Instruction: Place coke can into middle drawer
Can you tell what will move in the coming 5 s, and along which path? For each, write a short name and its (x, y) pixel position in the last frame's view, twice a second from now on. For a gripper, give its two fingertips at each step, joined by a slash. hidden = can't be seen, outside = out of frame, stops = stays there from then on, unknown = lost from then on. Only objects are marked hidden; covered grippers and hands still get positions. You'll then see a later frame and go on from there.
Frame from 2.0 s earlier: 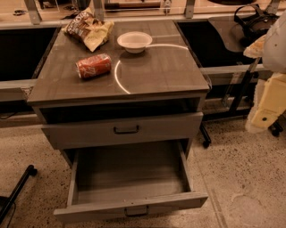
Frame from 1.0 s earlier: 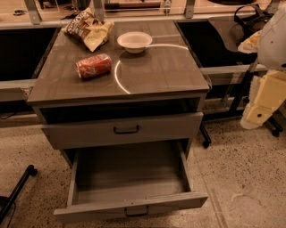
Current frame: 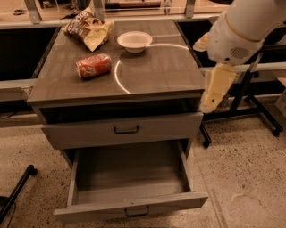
robot gripper: (205, 110)/(195, 48) (195, 106)/(186, 48) (188, 103)/(177, 47) (169, 94)/(158, 42) (155, 88)/(147, 38) (144, 84)/(138, 36) (135, 81)/(124, 36) (122, 81)/(110, 40) (113, 83)/(101, 45) (108, 81)/(98, 49) (102, 78)/(96, 58)

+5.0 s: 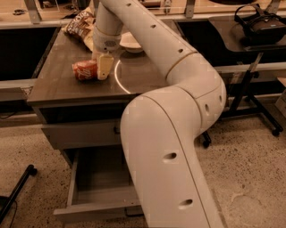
red coke can: (90, 69) (86, 71) (85, 68) (90, 63) (95, 65) (94, 79) (93, 93) (96, 112) (98, 129) (108, 143) (118, 157)
robot gripper: (102, 78)/(96, 58) (96, 79)/(91, 61) (96, 76)/(90, 58) (101, 73)/(95, 54) (106, 76)/(101, 56) (105, 91)/(101, 69) (104, 105)/(101, 82) (105, 125)/(104, 102) (106, 142)/(106, 119) (116, 155)/(115, 134) (125, 169)/(125, 148)

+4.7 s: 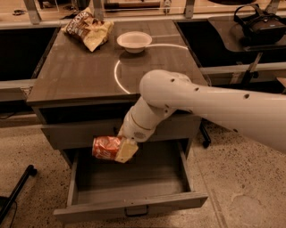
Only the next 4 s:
red coke can: (112, 149) (121, 160) (126, 167) (129, 171) (134, 173) (137, 173) (142, 173) (149, 175) (155, 178)
robot gripper: (120, 161)/(119, 140) (128, 172)/(128, 153) (132, 178)/(133, 159) (135, 182)/(136, 164) (138, 185)/(140, 167) (141, 184)/(143, 168) (144, 183)/(148, 168) (148, 186)/(156, 165) (153, 195)/(167, 159)

